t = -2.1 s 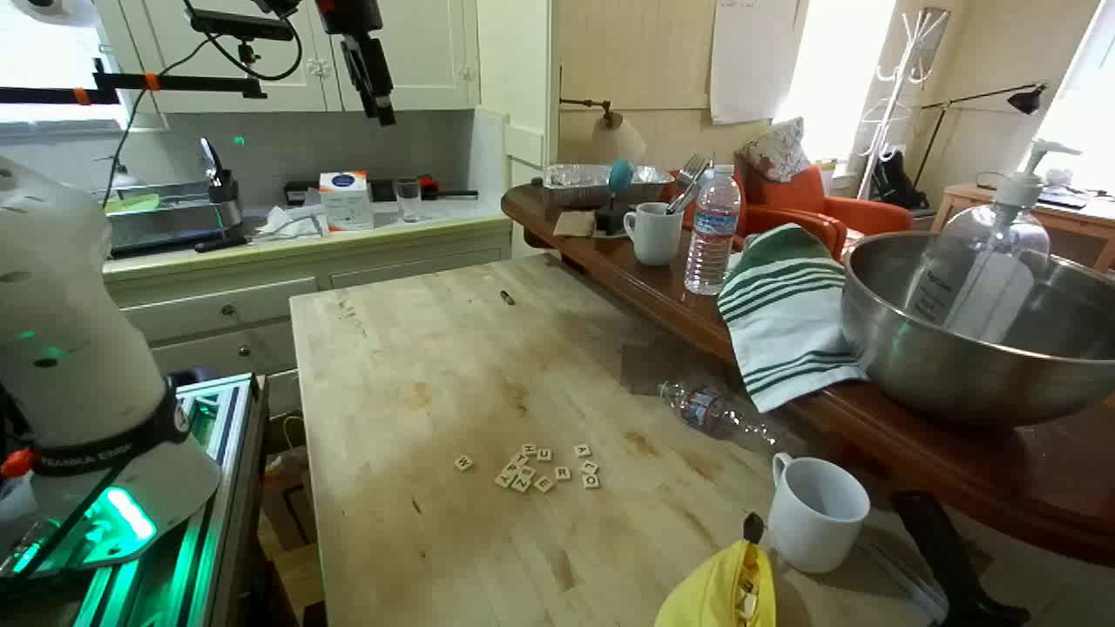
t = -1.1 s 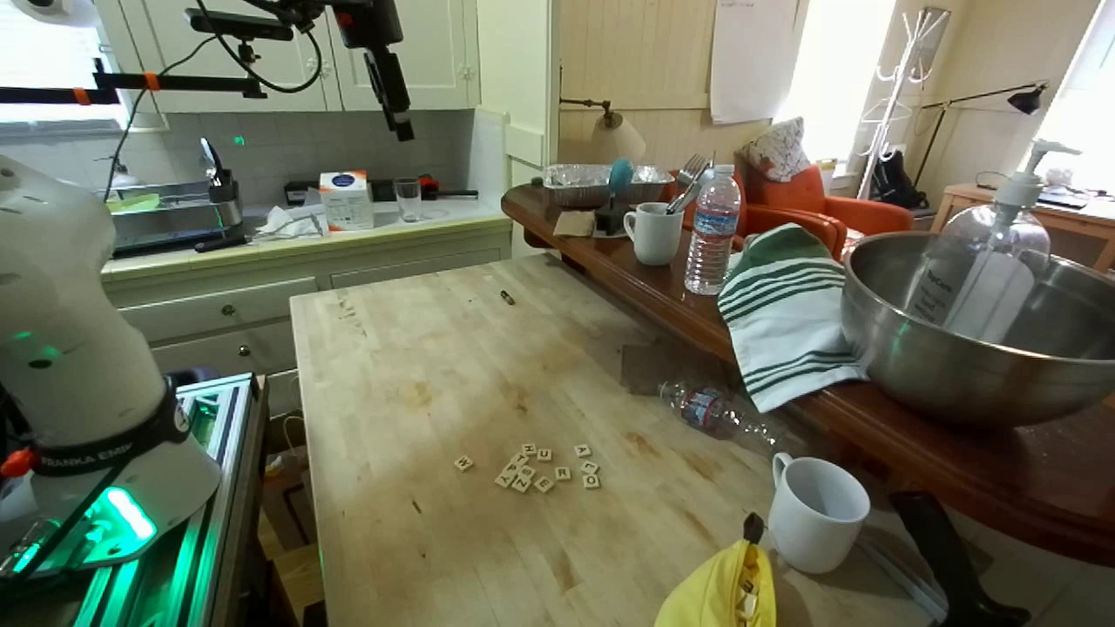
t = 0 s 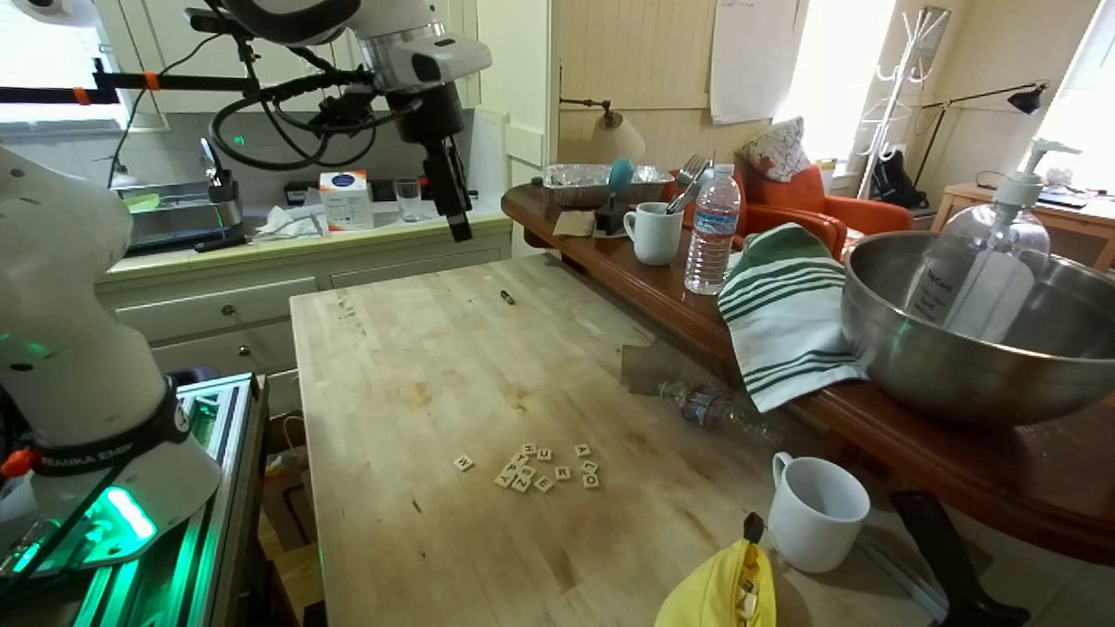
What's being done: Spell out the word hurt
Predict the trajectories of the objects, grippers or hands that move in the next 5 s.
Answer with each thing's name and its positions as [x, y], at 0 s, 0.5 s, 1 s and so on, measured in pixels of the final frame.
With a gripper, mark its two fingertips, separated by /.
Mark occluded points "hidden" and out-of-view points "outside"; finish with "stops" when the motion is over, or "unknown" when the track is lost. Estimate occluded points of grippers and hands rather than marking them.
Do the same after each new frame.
gripper: [466, 241]/[466, 214] [467, 252]/[471, 224] [459, 285]/[464, 255] [466, 322]/[468, 290] [476, 365]/[470, 328] [496, 400]/[478, 362] [498, 400]/[480, 362] [498, 400]/[480, 362] [498, 403]/[477, 365] [506, 409]/[482, 373] [519, 421]/[490, 384]

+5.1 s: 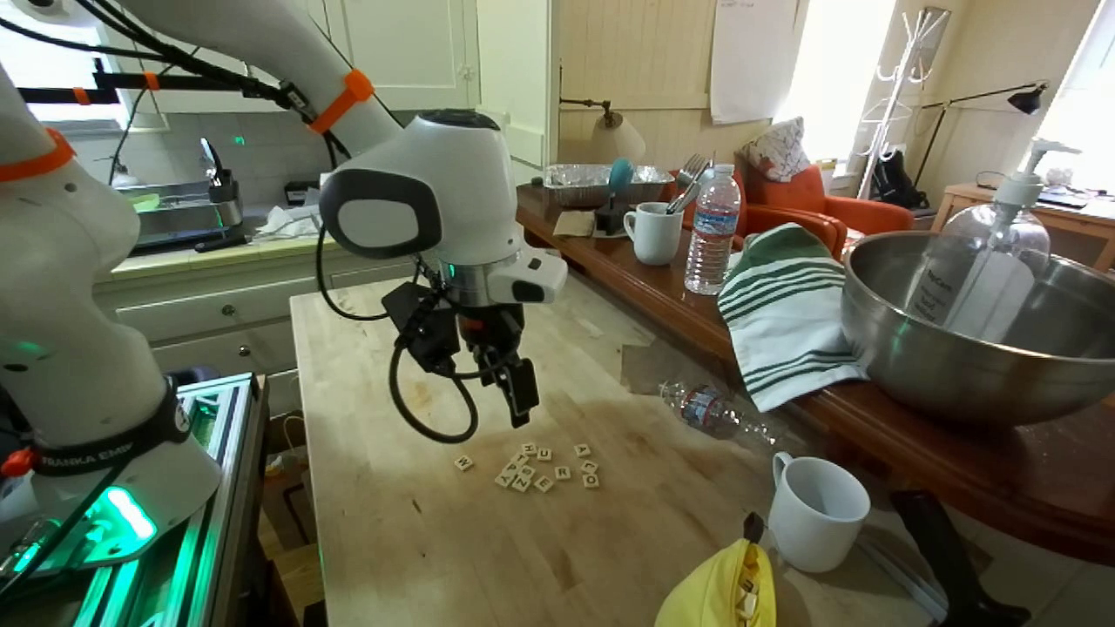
cream letter tile H: [528, 449] [528, 449] [528, 449] [528, 449] [529, 445] [530, 431] [528, 416] [526, 408] stops
gripper: [520, 423]/[490, 386] [522, 434]/[504, 413] [525, 437]/[525, 436] [535, 442]/[535, 442] [539, 443]/[539, 443] [537, 428]/[537, 427] [537, 410]/[536, 409] [534, 402]/[534, 402] [532, 401]/[532, 401] [536, 400]/[536, 400] [546, 403]/[546, 403]

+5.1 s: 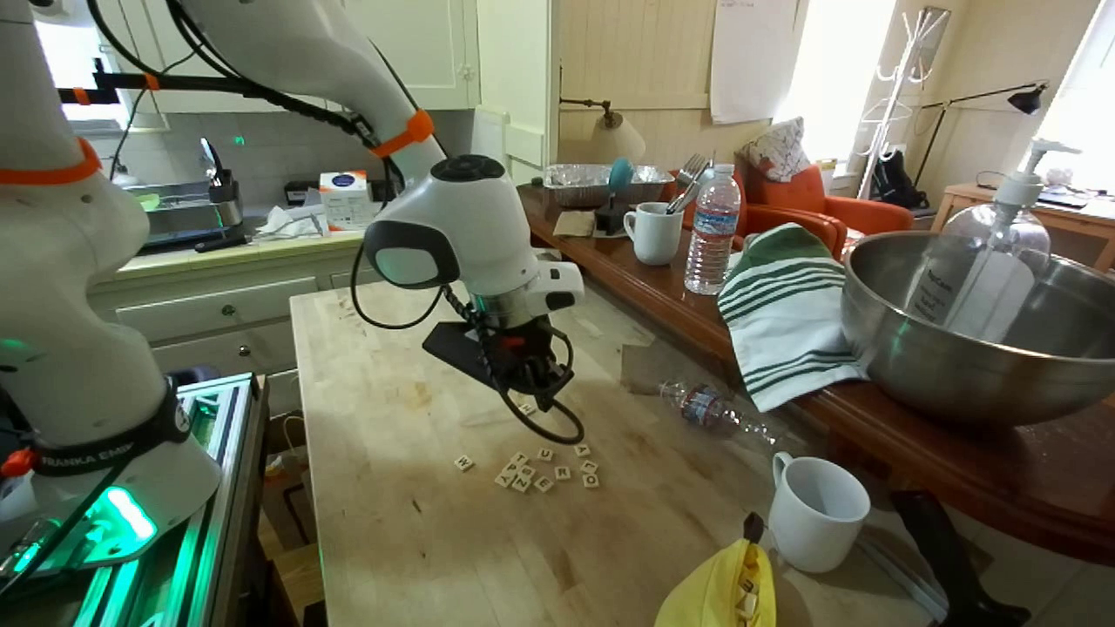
cream letter tile U: [544, 455] [544, 455] [544, 455] [544, 455] [544, 455] [544, 455] [544, 454] [546, 452] [547, 448] [545, 438] [540, 426]
gripper: [547, 407]/[547, 407] [548, 428]/[548, 428] [544, 445]/[544, 444] [549, 452]/[548, 452] [554, 451]/[553, 451] [556, 454]/[555, 453] [555, 453]/[555, 453] [554, 449]/[554, 448] [553, 448]/[553, 447] [549, 436]/[549, 435] [545, 425]/[545, 424]

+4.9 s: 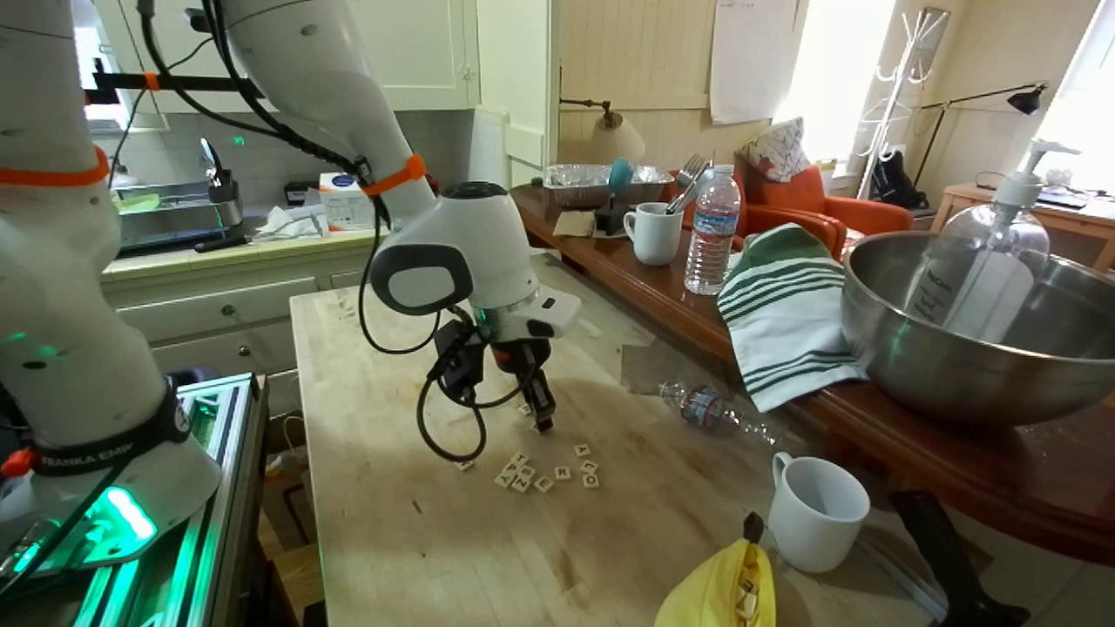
gripper: [545, 427]/[545, 426] [541, 421]/[541, 420] [537, 417]/[537, 417] [537, 415]/[537, 415] [537, 413]/[537, 413] [537, 414]/[537, 413] [541, 410]/[541, 410] [549, 412]/[549, 412] [555, 434]/[554, 433] [559, 450]/[559, 449] [564, 465]/[564, 464]

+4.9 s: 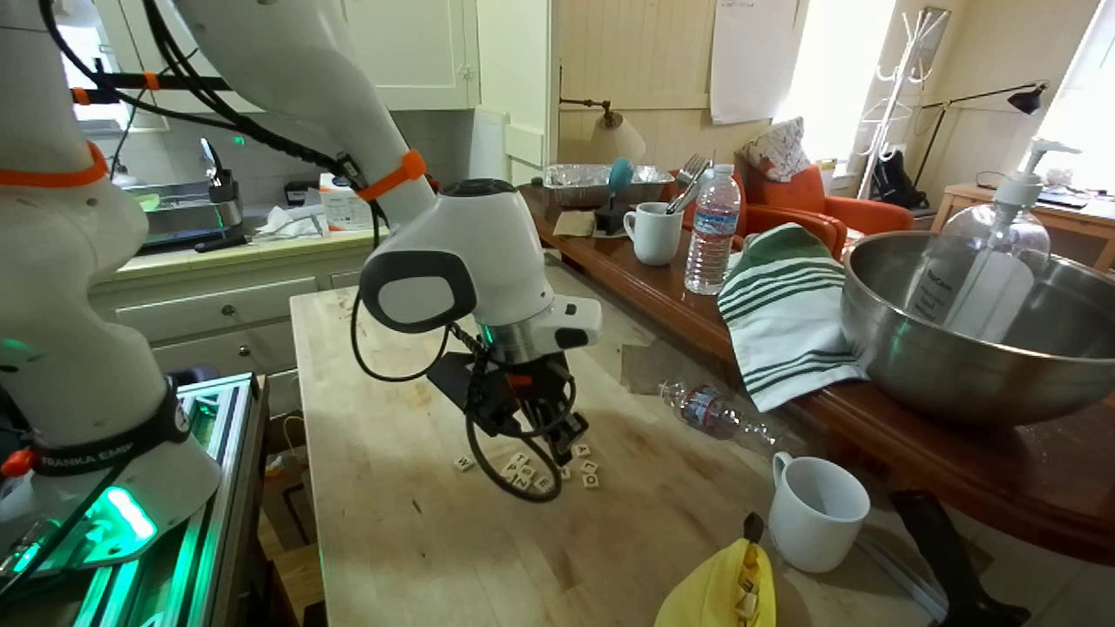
cream letter tile R: [561, 472] [561, 472] [563, 472] [561, 465] [558, 459] [548, 447] [544, 435] [539, 429] stops
gripper: [564, 461]/[563, 460] [571, 472]/[570, 472] [577, 470]/[577, 470] [577, 470]/[576, 470] [573, 464]/[573, 464] [554, 447]/[554, 446] [549, 437]/[549, 437] [543, 430]/[543, 429] stops

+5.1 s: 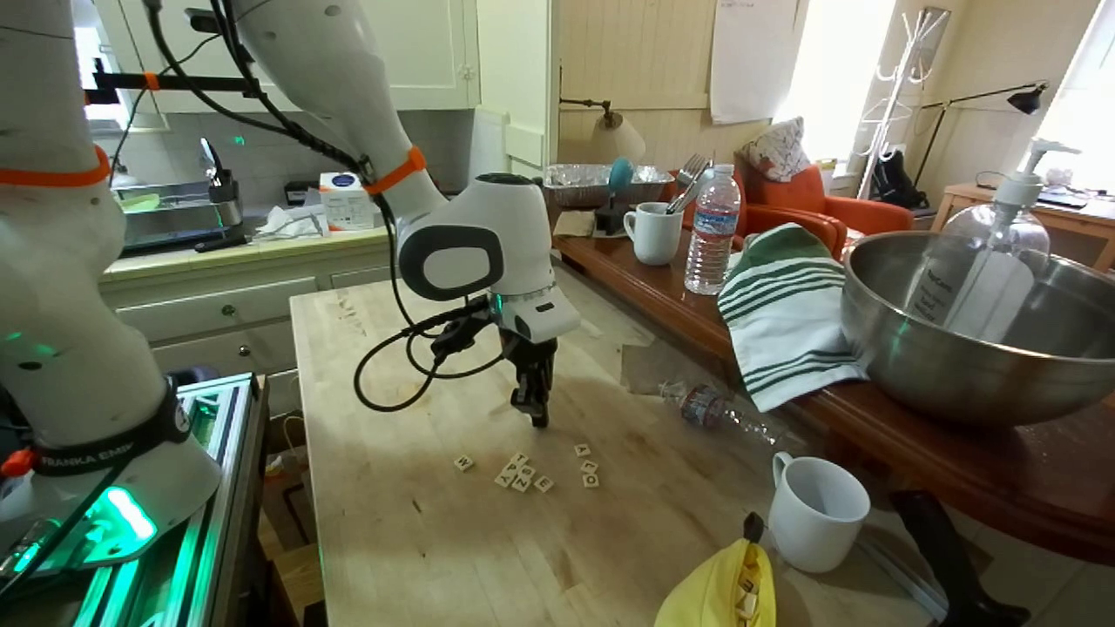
gripper: [541, 425]/[541, 424] [539, 424]/[540, 423] [539, 424]/[539, 423] [540, 423]/[540, 423] [544, 417]/[544, 416] [543, 424]/[543, 423] [531, 439]/[531, 438] [532, 446]/[532, 446] [530, 454]/[529, 453] stops

